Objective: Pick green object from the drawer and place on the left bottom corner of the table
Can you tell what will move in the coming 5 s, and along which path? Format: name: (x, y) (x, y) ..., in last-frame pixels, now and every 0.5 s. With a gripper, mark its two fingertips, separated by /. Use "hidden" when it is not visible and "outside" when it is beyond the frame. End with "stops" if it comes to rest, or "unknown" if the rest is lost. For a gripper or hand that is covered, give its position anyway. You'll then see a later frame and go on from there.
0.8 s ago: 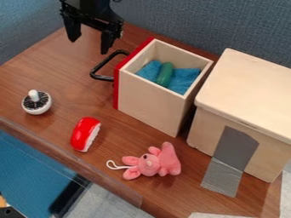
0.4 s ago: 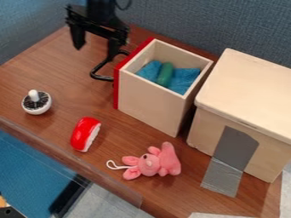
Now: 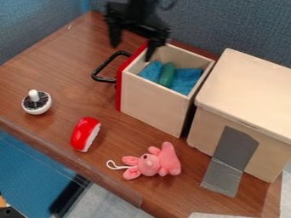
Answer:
green toy cucumber: (166, 75) (167, 75) (167, 76) (168, 76) (168, 76) (168, 76) (168, 76) (168, 76) (168, 76) (168, 76) (163, 60)
black robot gripper: (114, 46)/(147, 61) (140, 49)/(173, 63) (150, 63)/(182, 75) (155, 73)/(186, 83) (156, 65)/(179, 73) (156, 55)/(169, 58) (156, 53)/(166, 54) (154, 63)/(171, 66) (152, 74)/(177, 79) (155, 79)/(177, 83) (154, 65)/(172, 68)

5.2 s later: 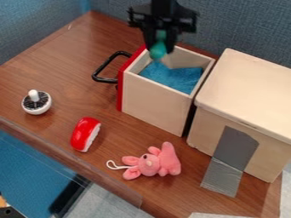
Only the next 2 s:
green toy cucumber: (159, 45) (125, 53) (91, 62) (57, 70) (50, 77)
black robot gripper: (150, 51)/(169, 52) (117, 57)/(134, 60) (84, 64)/(100, 68) (52, 71)/(65, 76) (38, 58)/(63, 67)

